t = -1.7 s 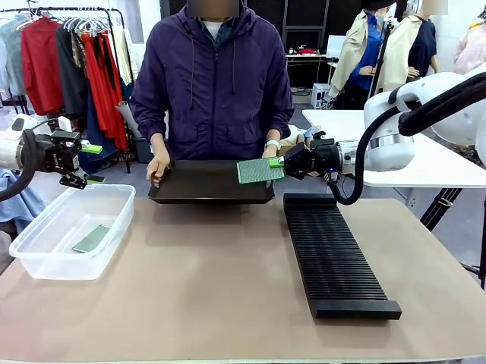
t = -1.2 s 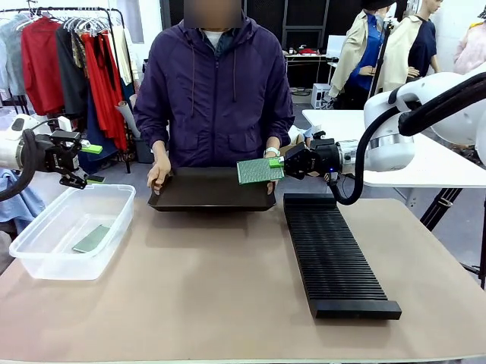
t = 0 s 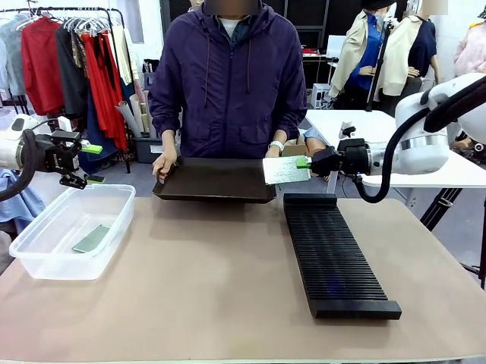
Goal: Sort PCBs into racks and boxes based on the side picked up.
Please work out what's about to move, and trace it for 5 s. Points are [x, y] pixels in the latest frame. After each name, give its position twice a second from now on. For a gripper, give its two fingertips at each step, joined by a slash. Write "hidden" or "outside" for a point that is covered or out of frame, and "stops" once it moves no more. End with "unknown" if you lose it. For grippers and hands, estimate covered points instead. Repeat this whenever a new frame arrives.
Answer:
green circuit board: [286, 170] [306, 171] [324, 174] [330, 185] [327, 199] [324, 205] [322, 211] [321, 214] stops
robot's right gripper: [296, 164]/[296, 164] [314, 171]/[315, 171] [336, 167]/[336, 167] [342, 180]/[343, 180] [335, 194]/[335, 194] [329, 203]/[329, 203] [330, 208]/[330, 209] [331, 212]/[331, 212] stops

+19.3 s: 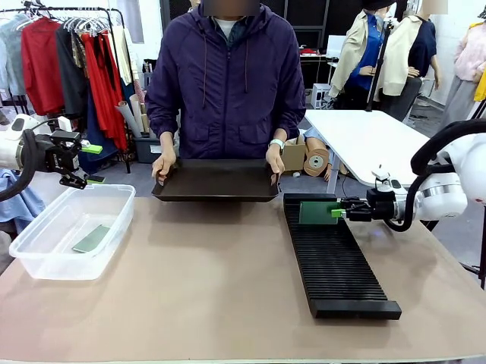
robot's right gripper: [328, 206]/[331, 212] [330, 203]/[336, 213] [330, 205]/[336, 214] [330, 205]/[336, 214] [330, 205]/[336, 214] [331, 202]/[337, 212] [336, 182]/[342, 192] [336, 182]/[349, 183] [339, 184]/[354, 169] [344, 187]/[356, 162] [345, 185]/[358, 160]

